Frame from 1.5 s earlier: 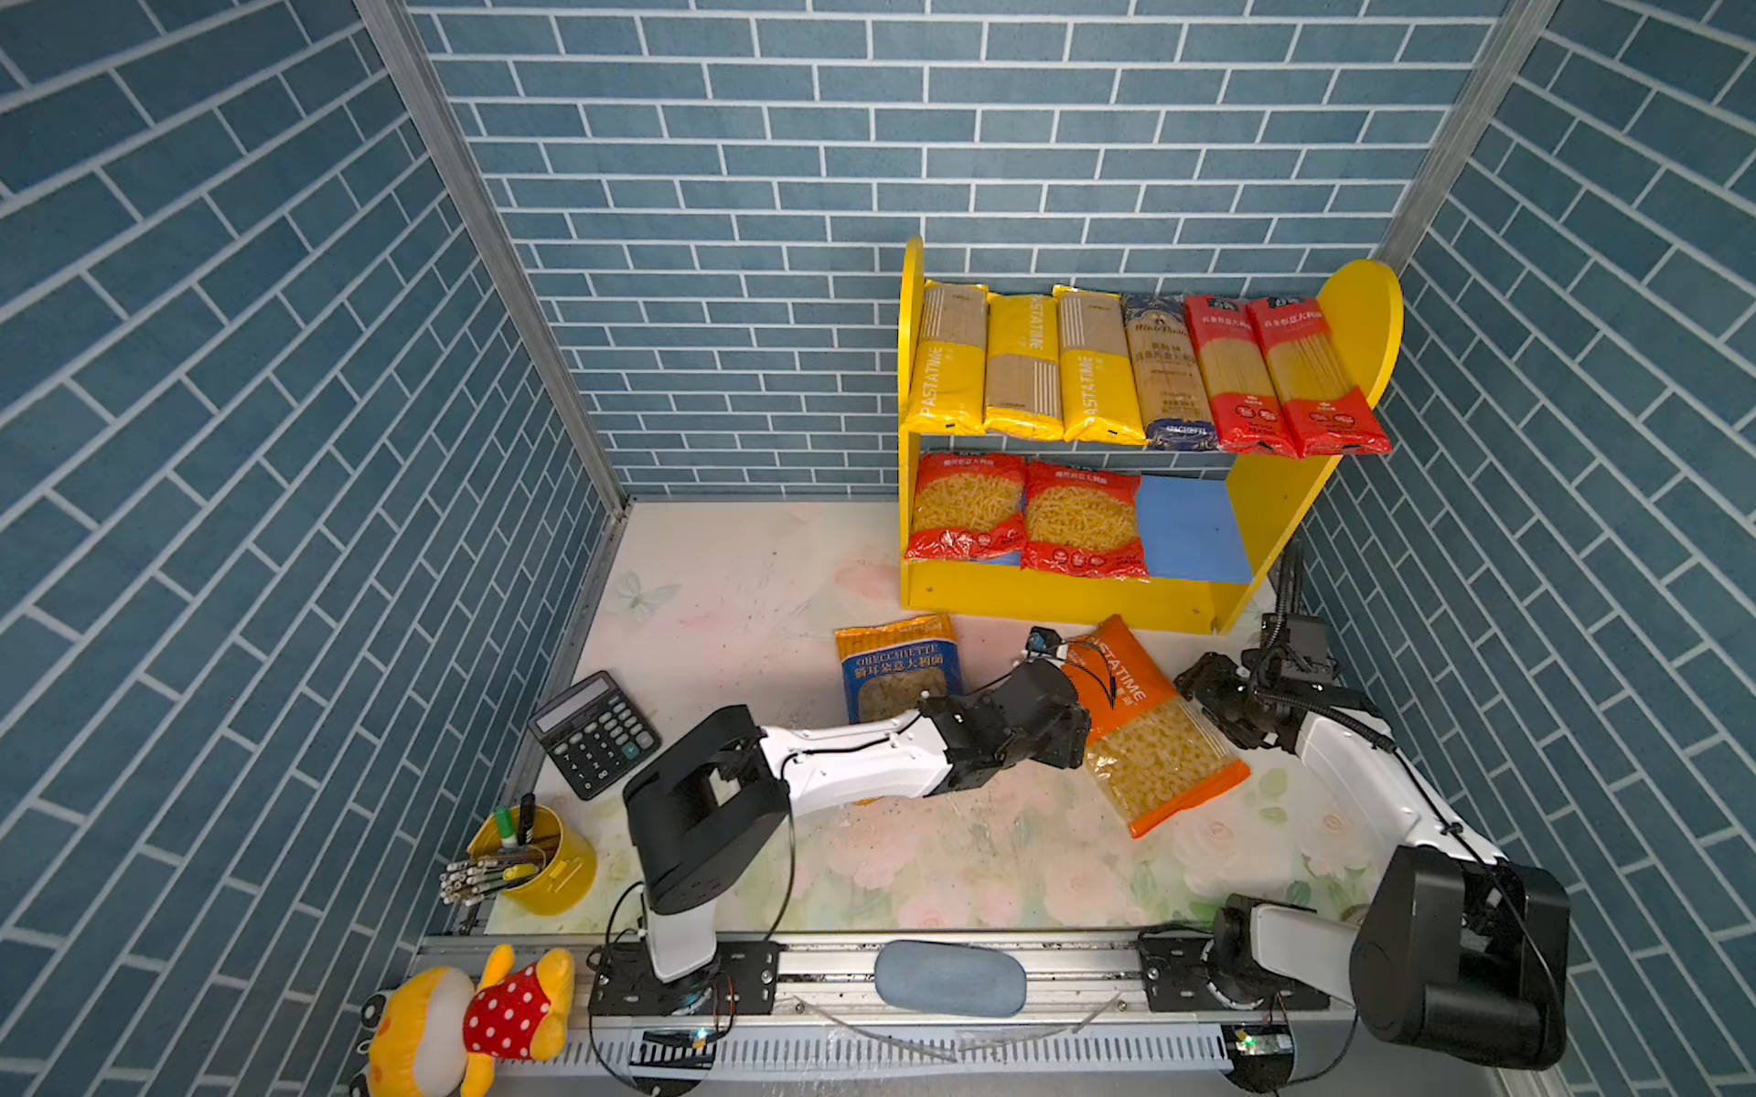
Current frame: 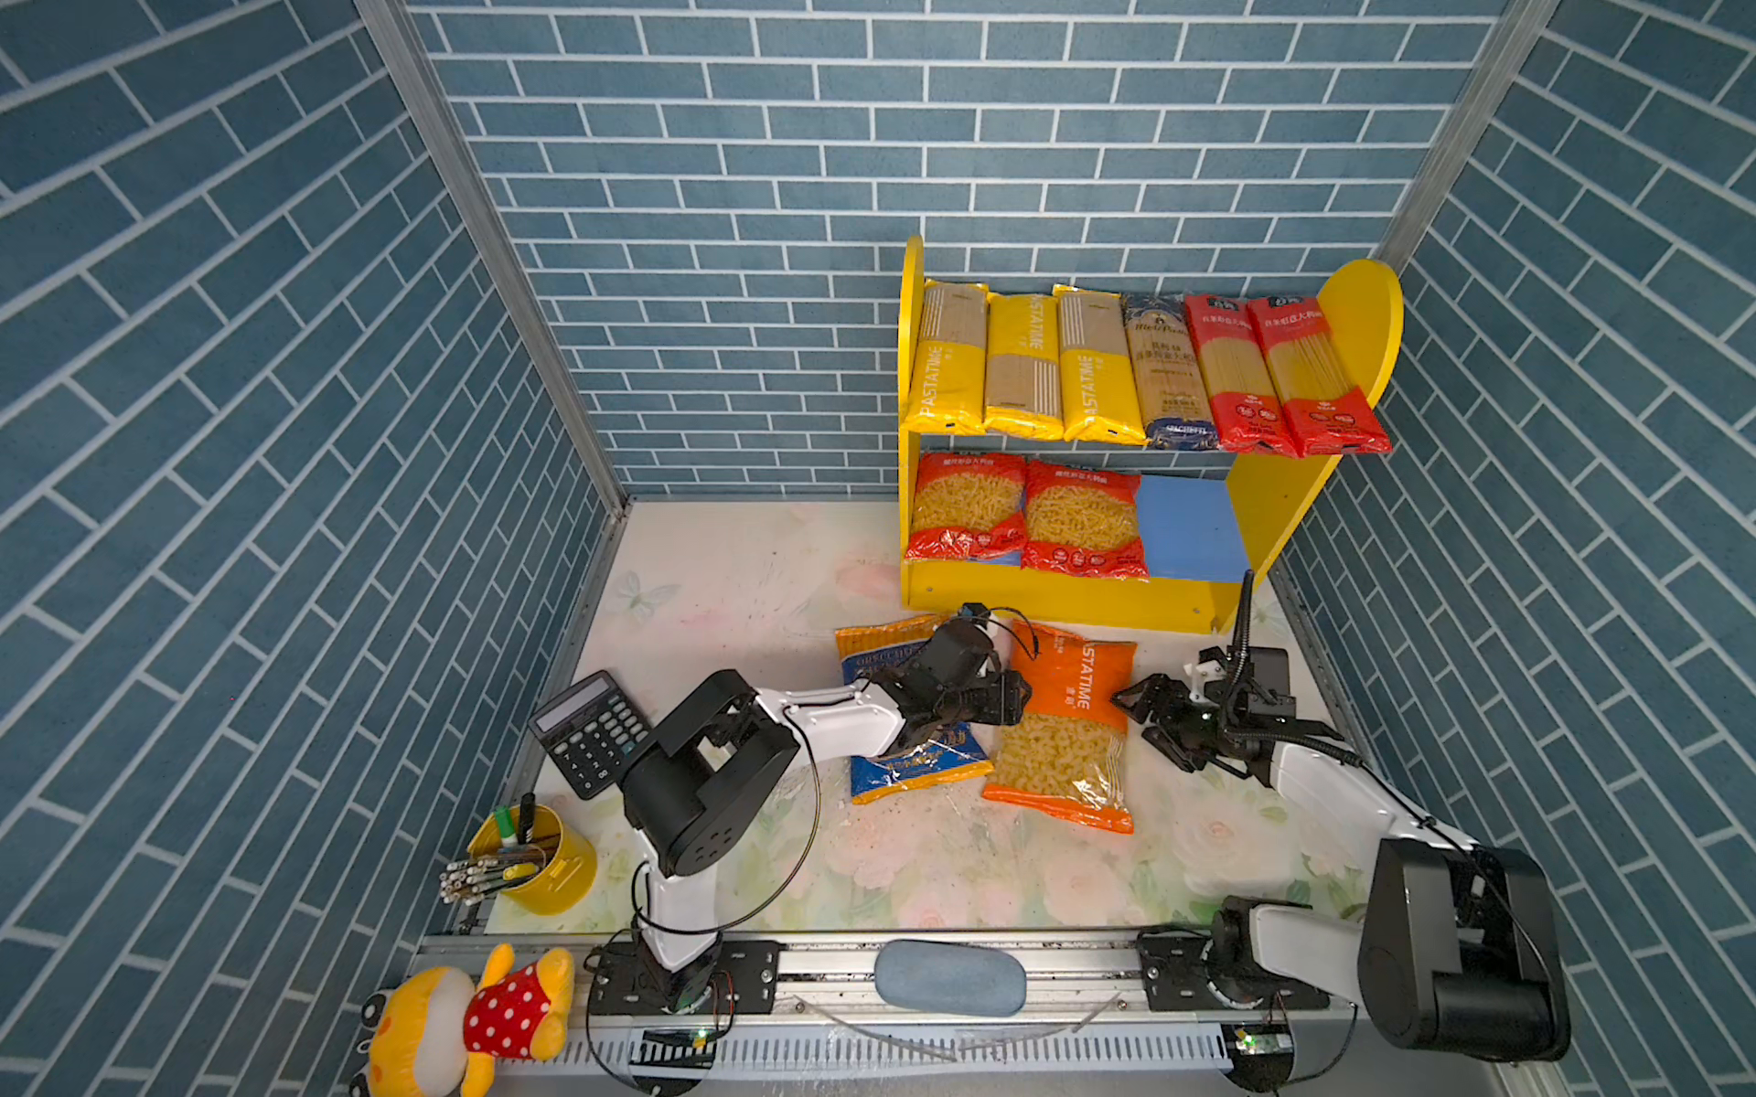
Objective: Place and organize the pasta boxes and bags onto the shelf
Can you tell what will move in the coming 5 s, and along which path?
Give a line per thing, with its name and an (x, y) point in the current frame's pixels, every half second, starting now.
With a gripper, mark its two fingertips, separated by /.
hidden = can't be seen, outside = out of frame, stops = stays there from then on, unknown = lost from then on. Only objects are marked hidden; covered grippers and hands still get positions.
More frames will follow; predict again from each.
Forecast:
orange pasta bag: (1064, 724) (1064, 722) (1069, 720) (1083, 725) (1100, 722) (1101, 722) (1104, 729) (1108, 735) (1119, 730) (1133, 724) (1158, 677)
robot's left gripper: (989, 688)/(1030, 693) (1006, 710)/(1036, 711) (1011, 708)/(1035, 709) (1015, 693)/(1043, 695) (1000, 696)/(1034, 699) (993, 691)/(1028, 690) (1003, 712)/(1045, 719) (1040, 723)/(1078, 726) (1081, 729)/(1094, 730) (1102, 724)/(1111, 725) (1133, 680)/(1143, 685)
robot's right gripper: (1114, 700)/(1142, 732) (1106, 698)/(1127, 721) (1101, 690)/(1107, 695) (1121, 677)/(1124, 678) (1114, 678)/(1117, 679) (1124, 670)/(1127, 672) (1150, 717)/(1182, 743) (1138, 731)/(1169, 757) (1152, 726)/(1156, 729) (1170, 714)/(1170, 715) (1205, 665)/(1205, 665)

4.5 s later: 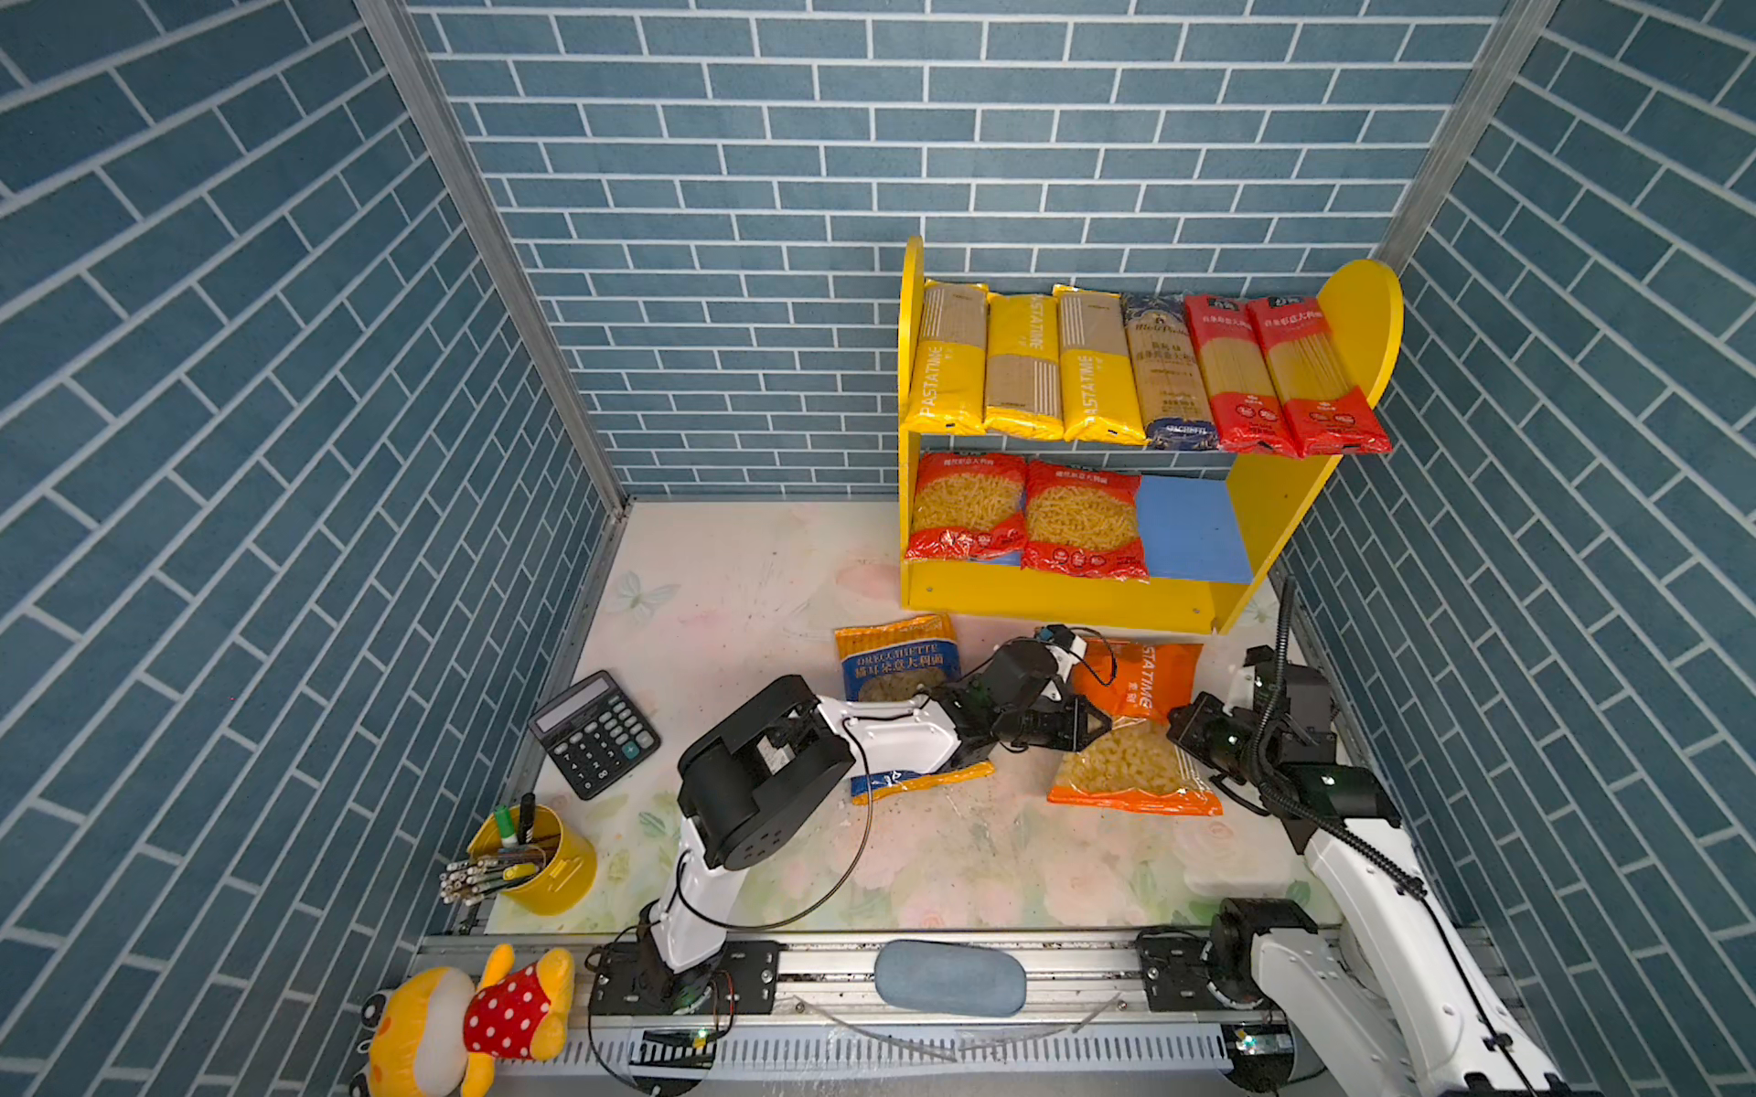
orange pasta bag: (1133, 724) (1158, 677) (1163, 598) (1174, 552) (1176, 555) (1177, 559) (1177, 552) (1179, 535) stops
robot's left gripper: (1102, 724)/(1111, 725) (1133, 680)/(1143, 685) (1148, 604)/(1159, 611) (1155, 555)/(1165, 561) (1154, 551)/(1165, 555) (1163, 541)/(1174, 542) (1160, 537)/(1170, 538) (1143, 529)/(1170, 531) (1107, 555)/(1144, 560) (1078, 578)/(1114, 584) (1037, 600)/(1075, 610)
robot's right gripper: (1170, 714)/(1170, 715) (1205, 665)/(1205, 665) (1211, 585)/(1211, 585) (1217, 542)/(1221, 544) (1218, 548)/(1248, 567) (1189, 617)/(1207, 655) (1186, 588)/(1190, 617) (1202, 557)/(1203, 563) (1204, 557)/(1206, 560) (1206, 546)/(1207, 549) (1192, 556)/(1202, 585)

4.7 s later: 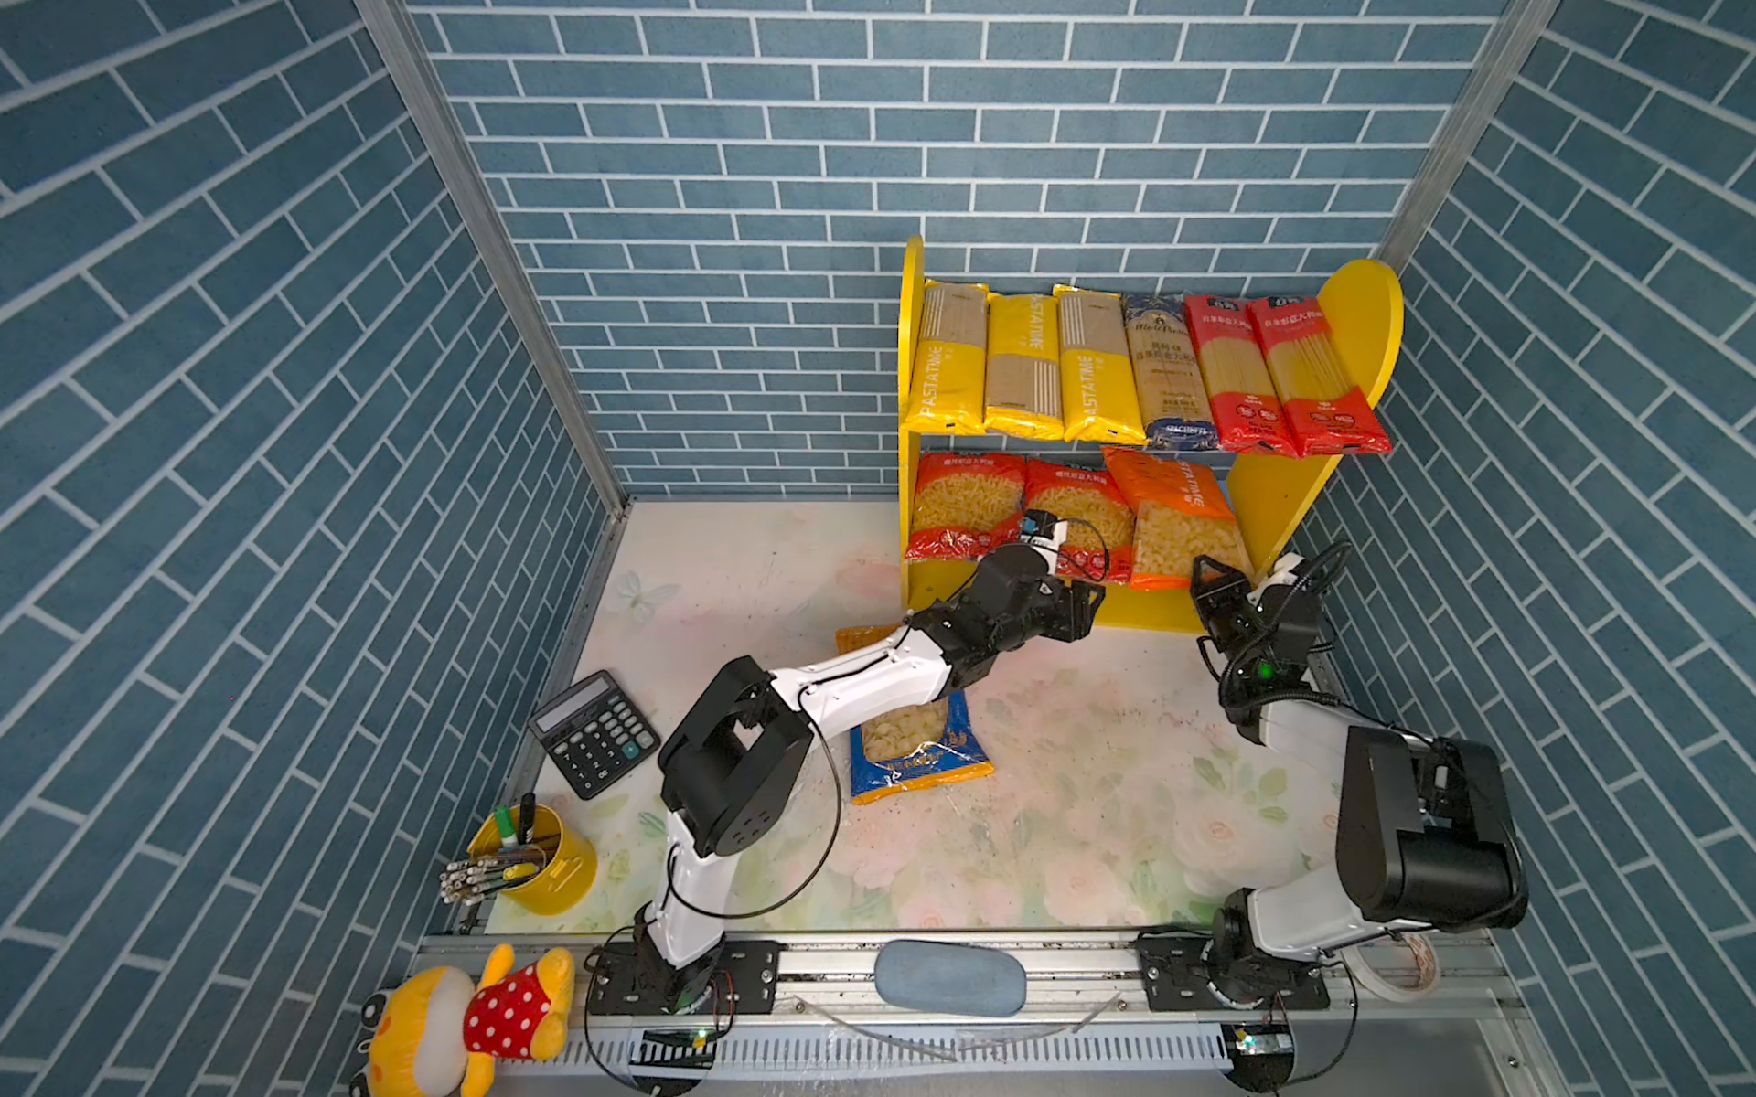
robot's left gripper: (1064, 583)/(1101, 589) (1014, 614)/(1053, 626) (910, 662)/(956, 675) (801, 727)/(848, 720) (814, 755)/(862, 741) (838, 749)/(878, 734) (848, 746)/(882, 734) (839, 737)/(875, 726) (841, 739)/(872, 729) (852, 736)/(873, 729) (884, 736)/(905, 731)
robot's right gripper: (1198, 559)/(1202, 570) (1191, 566)/(1201, 596) (1101, 627)/(1114, 651) (994, 692)/(1019, 711) (956, 688)/(985, 707) (946, 689)/(968, 703) (951, 691)/(960, 697) (951, 701)/(982, 717) (927, 706)/(956, 718) (931, 707)/(940, 711) (967, 700)/(968, 700)

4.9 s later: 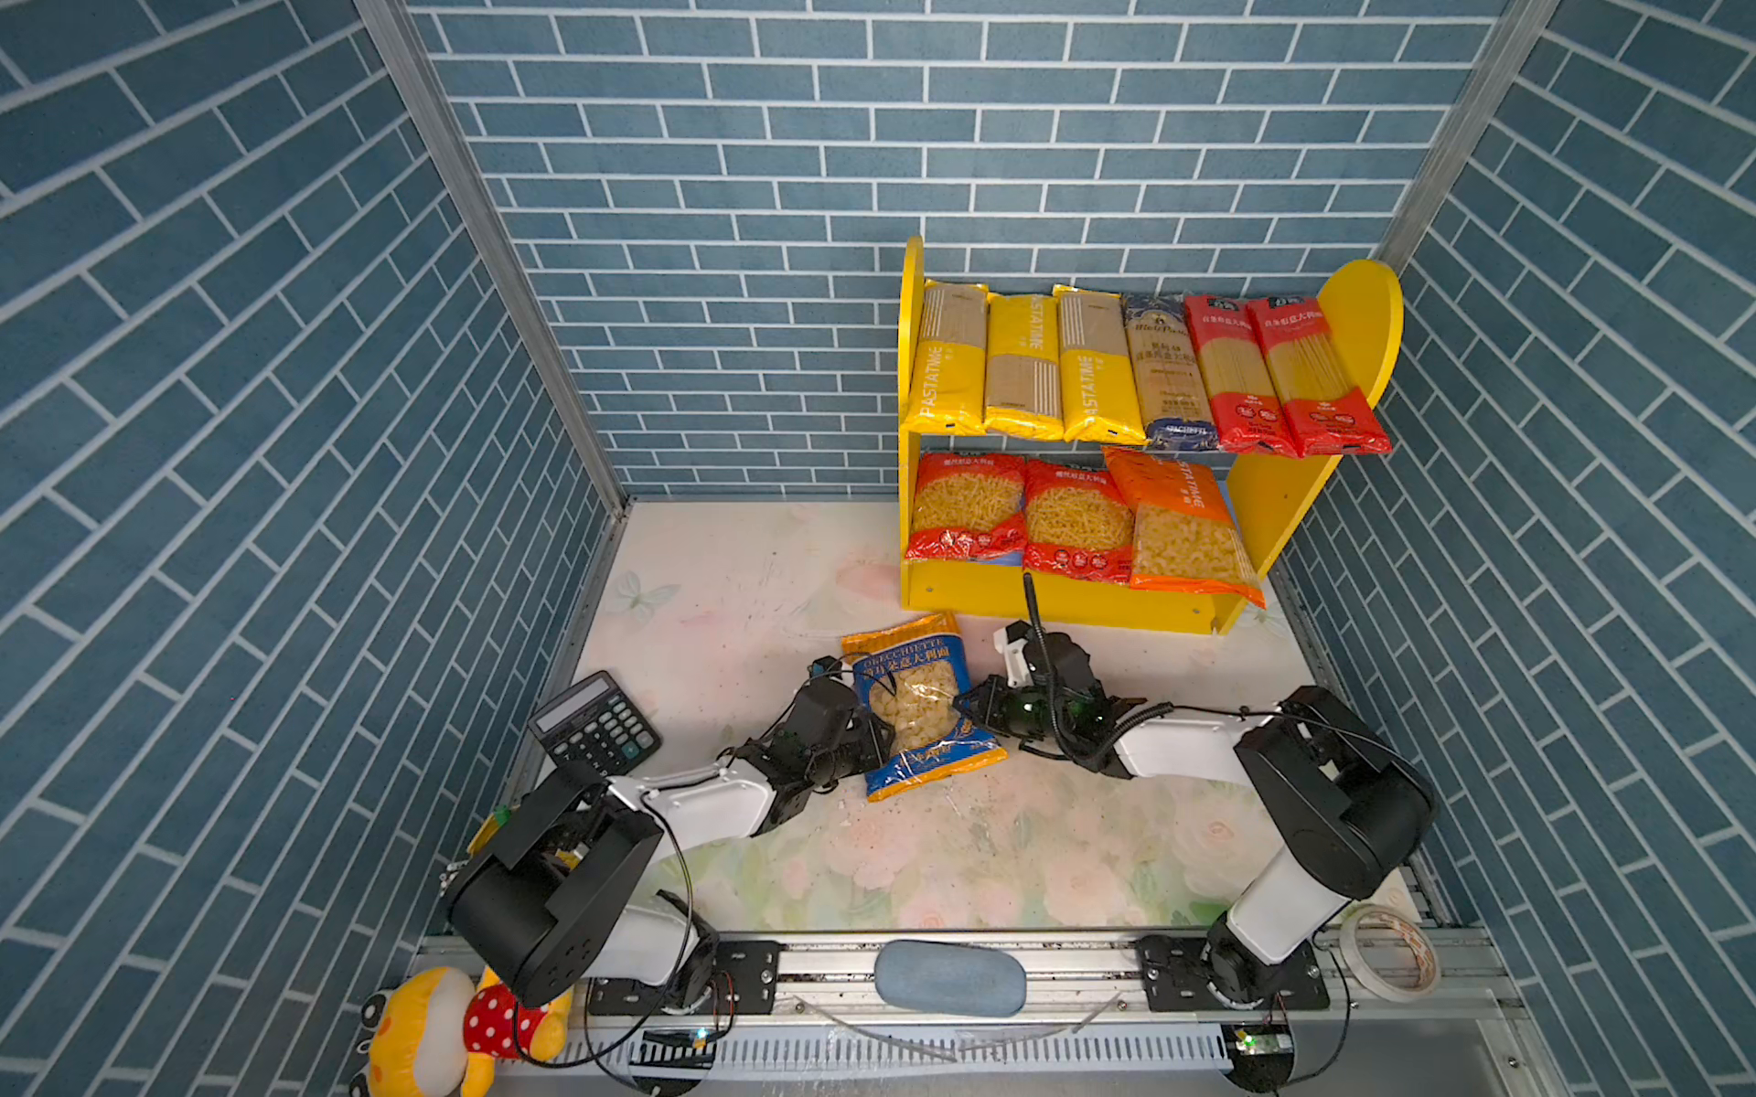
blue pasta bag: (919, 702) (969, 714) (982, 720) (982, 721) (981, 718) (986, 713) (1004, 697) (1040, 666) (1055, 641) (1065, 638) (1070, 635)
robot's left gripper: (874, 738)/(895, 733) (918, 731)/(939, 728) (904, 736)/(939, 731) (912, 751)/(947, 745) (933, 745)/(950, 741) (941, 736)/(951, 735) (956, 707)/(967, 708) (995, 665)/(1005, 667) (1017, 630)/(1028, 632) (1020, 638)/(1031, 639) (1038, 623)/(1048, 622)
robot's right gripper: (956, 702)/(958, 703) (1011, 711)/(1011, 711) (1031, 725)/(1059, 738) (1020, 728)/(1052, 741) (1012, 737)/(1023, 740) (1020, 721)/(1020, 721) (1040, 702)/(1040, 702) (1080, 678)/(1080, 678) (1096, 642)/(1097, 643) (1101, 652)/(1121, 663) (1085, 681)/(1104, 704)

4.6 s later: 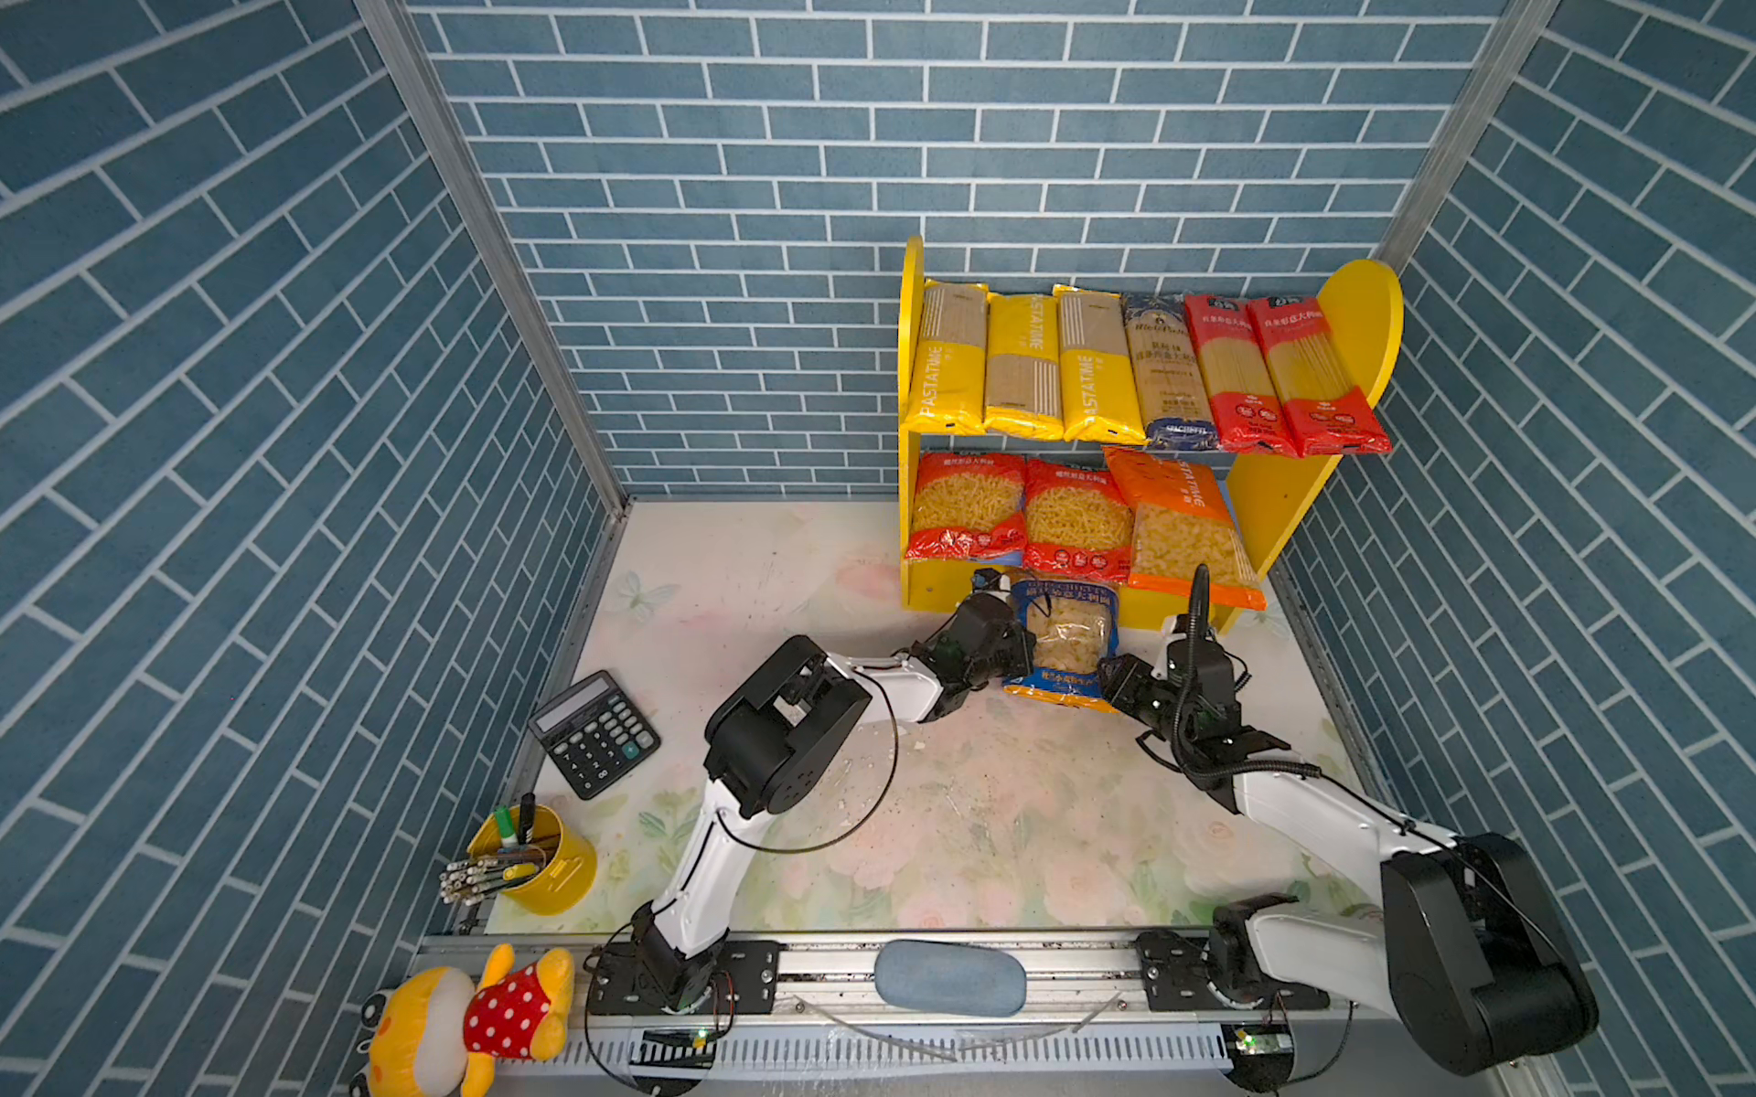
blue pasta bag: (1067, 639) (1070, 634) (1074, 628) (1076, 624) (1076, 620) (1070, 596) (1067, 575) stops
robot's left gripper: (1023, 637)/(1033, 637) (1039, 622)/(1049, 621) (1037, 621)/(1047, 620) (1039, 621)/(1049, 620) (1037, 619)/(1047, 619) (1024, 604)/(1042, 603) (1008, 613)/(1030, 612) (996, 642)/(1019, 642) (988, 646)/(1012, 646) (980, 659)/(1004, 659) (978, 664)/(1002, 664)
robot's right gripper: (1101, 664)/(1124, 677) (1080, 680)/(1097, 705) (1060, 676)/(1074, 702) (1052, 699)/(1065, 729) (1062, 679)/(1070, 706) (1060, 651)/(1061, 659) (1070, 608)/(1071, 608) (1062, 620)/(1063, 620) (1055, 600)/(1057, 608) (1058, 621)/(1062, 637) (1069, 616)/(1073, 634)

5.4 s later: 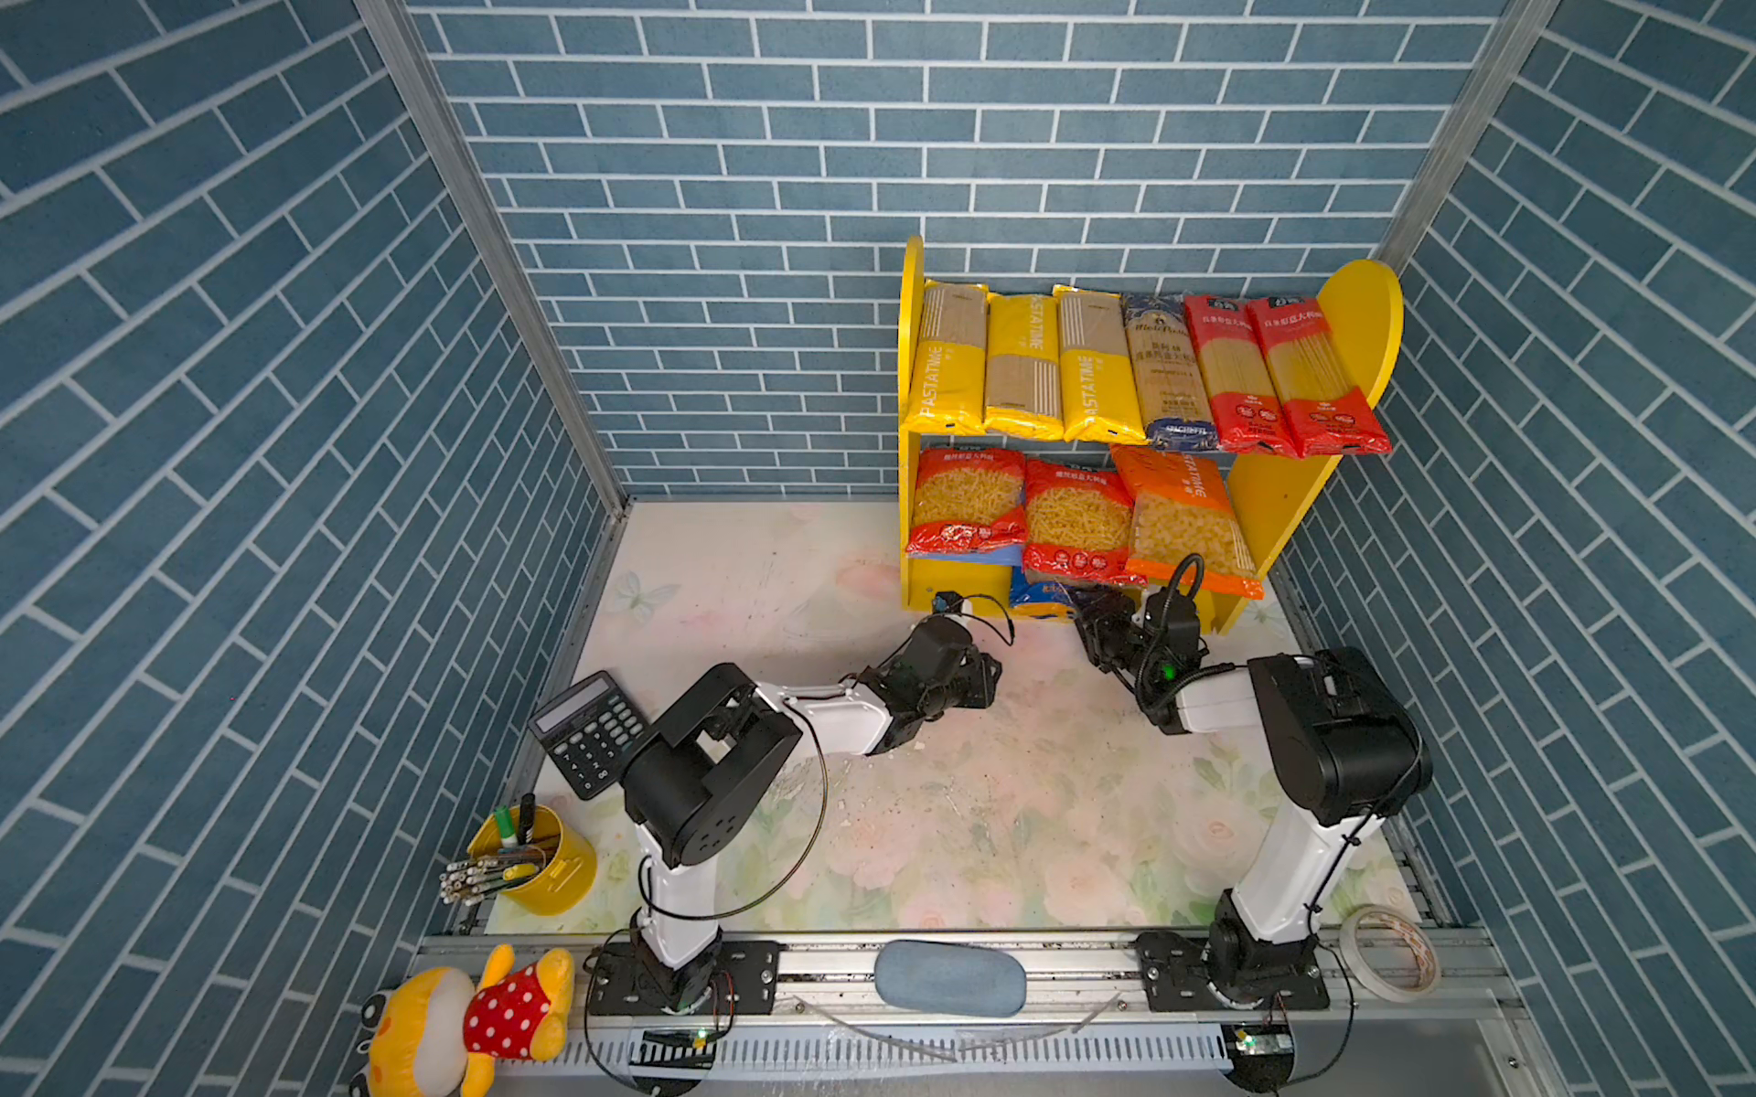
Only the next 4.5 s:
robot's left gripper: (976, 667)/(1000, 668) (973, 672)/(997, 673) (965, 670)/(990, 671) (905, 659)/(941, 666) (774, 659)/(832, 671) (686, 652)/(749, 648) (673, 658)/(738, 653) stops
robot's right gripper: (1074, 592)/(1078, 618) (1072, 608)/(1075, 626) (1075, 607)/(1079, 634) (1101, 641)/(1116, 662) (1197, 651)/(1242, 673) (1238, 661)/(1288, 685) (1246, 662)/(1292, 687) (1233, 660)/(1277, 680) (1202, 662)/(1244, 675) (1194, 656)/(1245, 670)

